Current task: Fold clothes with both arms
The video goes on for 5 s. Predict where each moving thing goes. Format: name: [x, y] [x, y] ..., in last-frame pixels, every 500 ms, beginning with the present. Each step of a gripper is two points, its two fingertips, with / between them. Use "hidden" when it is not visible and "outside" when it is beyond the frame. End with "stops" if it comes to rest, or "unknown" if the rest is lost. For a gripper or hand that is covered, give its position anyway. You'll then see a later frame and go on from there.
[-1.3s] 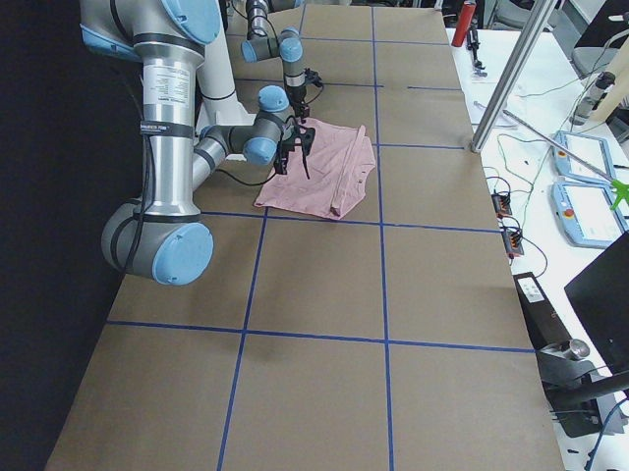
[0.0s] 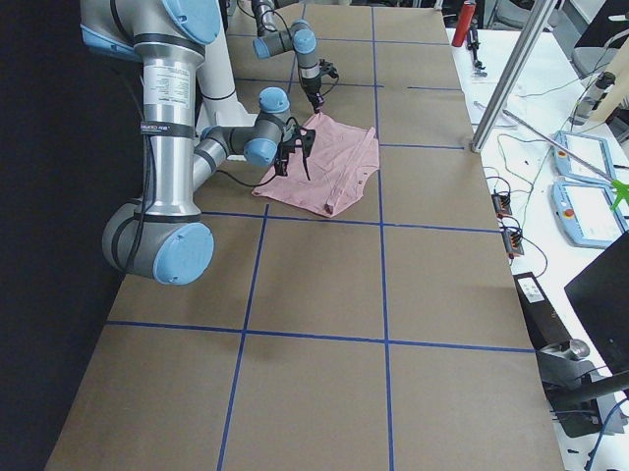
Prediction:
pink cloth garment: [322, 165] [336, 158] [349, 151] [362, 144] [365, 144] stops
robot's left gripper: [317, 113]/[317, 113] [342, 105]/[342, 105] [382, 106]/[382, 106] [409, 108]/[409, 109] [417, 112]/[417, 112] [413, 108]/[417, 114] [377, 96]/[385, 103] [331, 106]/[343, 113] [307, 111]/[320, 119] [300, 113]/[313, 121] [299, 113]/[312, 121]
robot's right gripper: [293, 154]/[285, 175] [295, 153]/[288, 174] [298, 151]/[291, 172] [299, 149]/[292, 171] [300, 149]/[293, 171] [304, 150]/[297, 170] stops

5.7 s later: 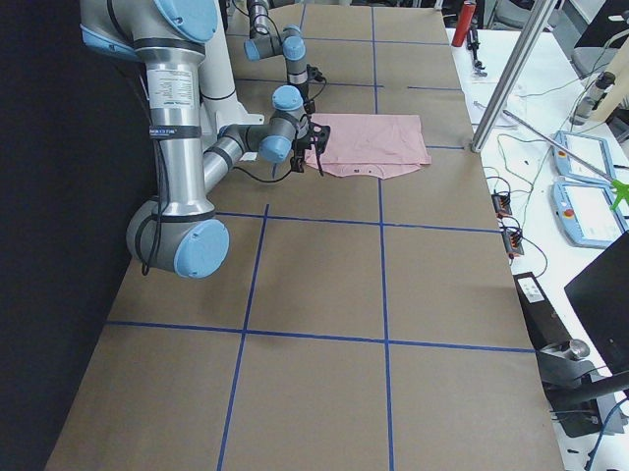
robot's left gripper: [297, 112]/[309, 120] [296, 113]/[307, 120] [301, 118]/[301, 118] [300, 111]/[300, 111] stops
robot's right gripper: [309, 150]/[302, 171] [309, 150]/[302, 171] [309, 150]/[302, 171] [309, 150]/[302, 171] [313, 148]/[305, 168] [319, 140]/[308, 156] [319, 147]/[307, 161] [319, 152]/[306, 165] [317, 154]/[304, 167] [315, 156]/[303, 168] [313, 158]/[305, 166]

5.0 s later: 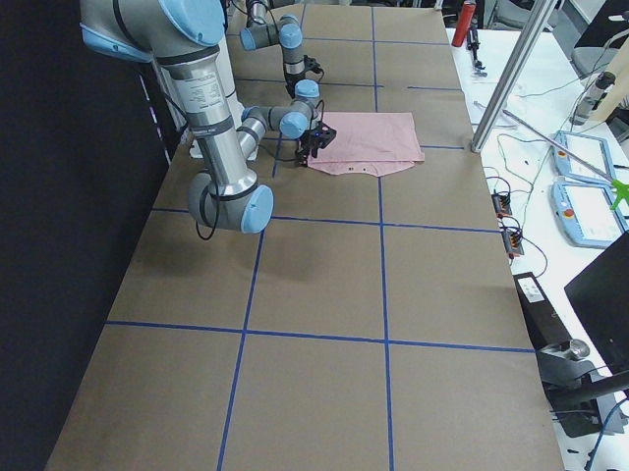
robot's left gripper: [299, 110]/[300, 111] [299, 111]/[300, 111] [299, 111]/[299, 111] [299, 111]/[299, 111] [292, 109]/[292, 109] [280, 102]/[280, 102] [287, 99]/[287, 99] [316, 94]/[317, 94] [338, 97]/[338, 97] [379, 102]/[382, 103] [388, 89]/[400, 95]
robot's right gripper: [313, 158]/[305, 166] [312, 159]/[306, 165] [311, 160]/[309, 161] [311, 155]/[310, 155] [302, 145]/[302, 145] [292, 141]/[291, 142] [298, 140]/[298, 141] [325, 136]/[324, 137] [350, 140]/[350, 141] [388, 143]/[386, 145] [411, 150]/[398, 164]

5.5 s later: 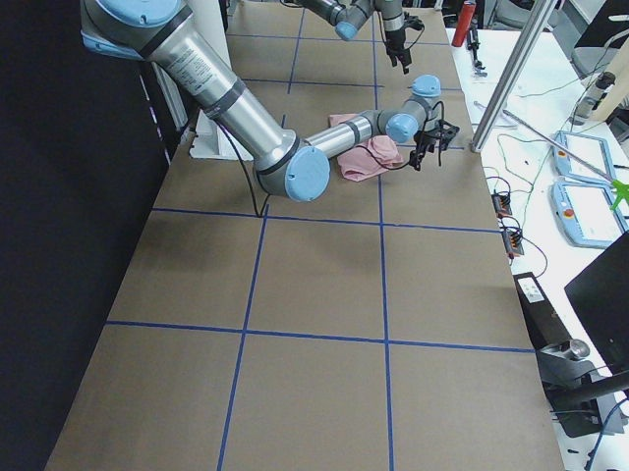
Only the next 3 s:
robot's left gripper: [395, 68]/[405, 75] [395, 23]/[399, 30] outside/[381, 2] outside outside stops
robot's right gripper: [429, 153]/[417, 170] [437, 188]/[433, 209] [397, 246]/[401, 274] [354, 288]/[358, 322] [343, 293]/[345, 328] stops

